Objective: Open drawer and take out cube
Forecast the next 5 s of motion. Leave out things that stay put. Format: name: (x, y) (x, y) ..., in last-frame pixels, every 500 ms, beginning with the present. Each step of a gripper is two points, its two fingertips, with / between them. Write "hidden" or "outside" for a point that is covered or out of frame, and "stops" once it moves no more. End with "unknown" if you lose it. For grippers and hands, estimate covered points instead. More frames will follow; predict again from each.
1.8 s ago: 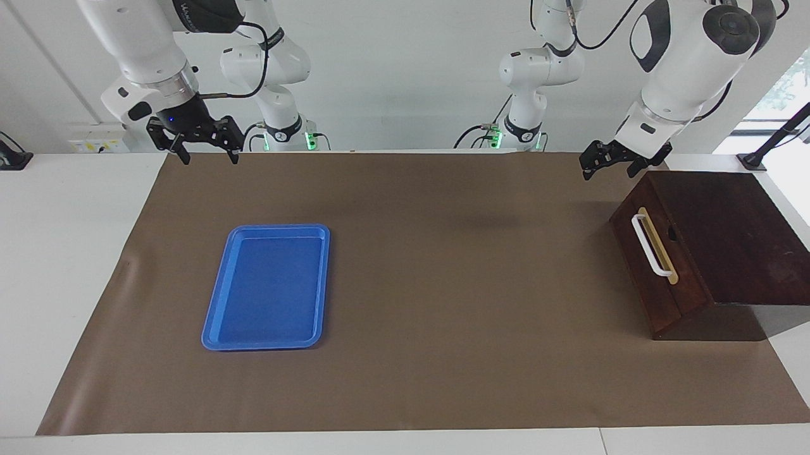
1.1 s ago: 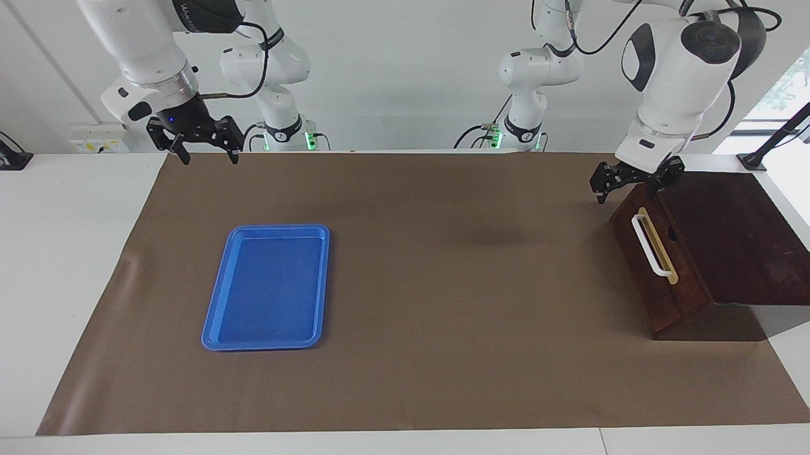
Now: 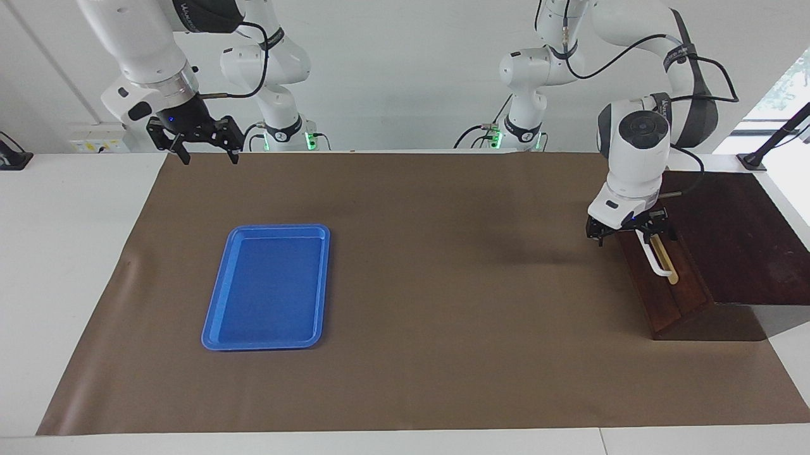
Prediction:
wooden drawer with white handle: (702, 249) (702, 249) (698, 249) (668, 250) (645, 250) (636, 249) stops
yellow cube: hidden hidden hidden (652, 240) (636, 241) (628, 240) stops
robot's left gripper: (603, 243)/(646, 240) (616, 248)/(657, 243) (607, 256)/(647, 250) (571, 264)/(608, 256) (542, 264)/(578, 257) (538, 262)/(575, 255) (544, 256)/(581, 246) (547, 244)/(582, 231) (621, 247)/(636, 218) (664, 255)/(655, 222) (652, 253)/(636, 222)

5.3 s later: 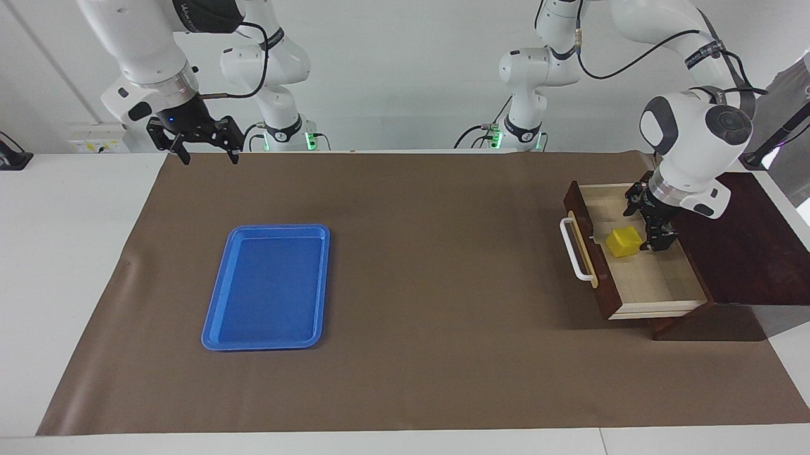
yellow cube: (624, 241) (624, 241) (622, 241) (620, 236) (594, 224) (518, 215) (456, 215) (441, 219) stops
robot's left gripper: (646, 248)/(629, 217) (642, 250)/(623, 220) (636, 250)/(622, 229) (640, 250)/(626, 233) (607, 230)/(593, 211) (503, 216)/(493, 197) (458, 226)/(448, 209) (451, 228)/(440, 211) stops
robot's right gripper: (189, 161)/(234, 161) (166, 169)/(212, 172) (164, 172)/(197, 187) (201, 190)/(211, 217) (264, 226)/(264, 262) (333, 209)/(331, 247) (347, 208)/(350, 246) (371, 232)/(376, 269) (381, 239)/(390, 273) (391, 234)/(401, 268) (400, 233)/(410, 267)

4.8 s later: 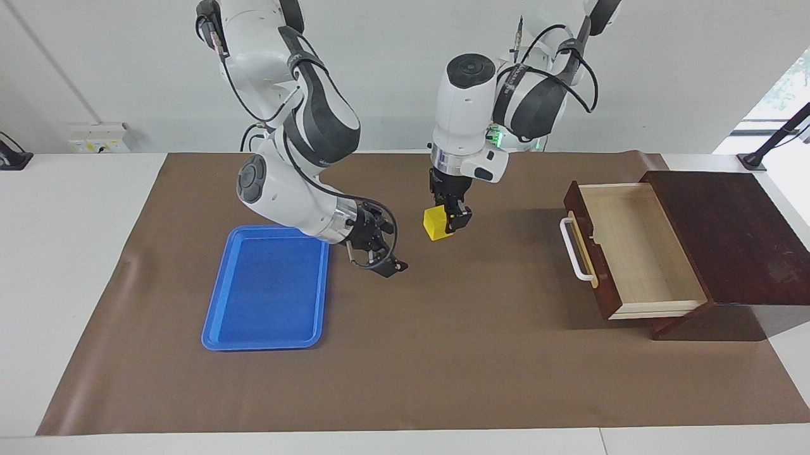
wooden drawer with white handle: (633, 250) (633, 250) (633, 250) (633, 250) (633, 250) (633, 250) (633, 250) (633, 250) (633, 250) (636, 251) (666, 251)
yellow cube: (438, 222) (438, 222) (438, 222) (438, 222) (441, 224) (441, 226) (438, 228) (389, 246) (296, 278) (276, 288) (269, 277)
robot's left gripper: (451, 231)/(440, 214) (451, 232)/(441, 215) (451, 232)/(441, 215) (451, 233)/(441, 215) (455, 235)/(444, 218) (455, 235)/(444, 218) (474, 244)/(454, 215) (540, 266)/(520, 234) (581, 272)/(567, 238) (606, 274)/(596, 239) (644, 271)/(634, 236)
robot's right gripper: (394, 233)/(404, 267) (405, 230)/(416, 264) (420, 221)/(434, 253) (426, 217)/(441, 248) (432, 224)/(441, 243) (432, 225)/(441, 243) (429, 226)/(437, 244) (386, 249)/(390, 269) (282, 278)/(275, 301) (276, 279)/(271, 300) (267, 270)/(263, 290)

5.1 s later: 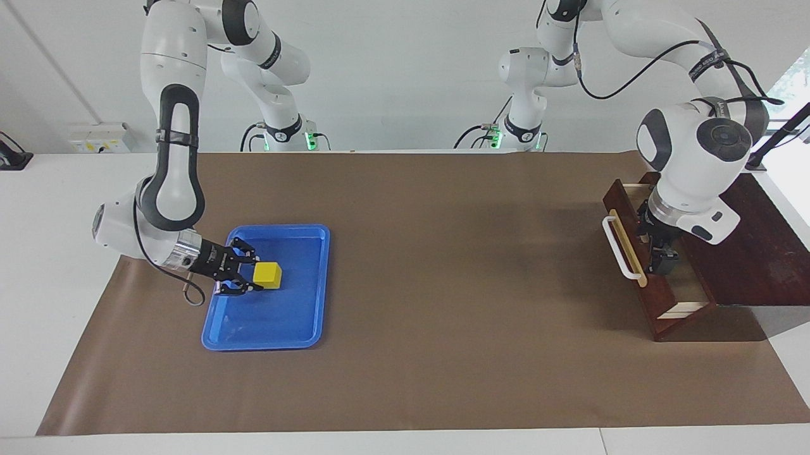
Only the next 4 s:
wooden drawer with white handle: (675, 250) (696, 249) (699, 249) stops
robot's left gripper: (651, 270)/(642, 236) (677, 267)/(668, 233) (676, 266)/(668, 233) (661, 260)/(657, 226) (626, 251)/(626, 217) (657, 265)/(648, 232) (672, 266)/(661, 233) (664, 264)/(659, 231) (617, 227)/(634, 201)
robot's right gripper: (266, 269)/(262, 288) (265, 270)/(260, 289) (265, 268)/(259, 291) (248, 243)/(243, 275) (200, 184)/(221, 205) (163, 157)/(206, 160) (165, 159)/(211, 158) stops

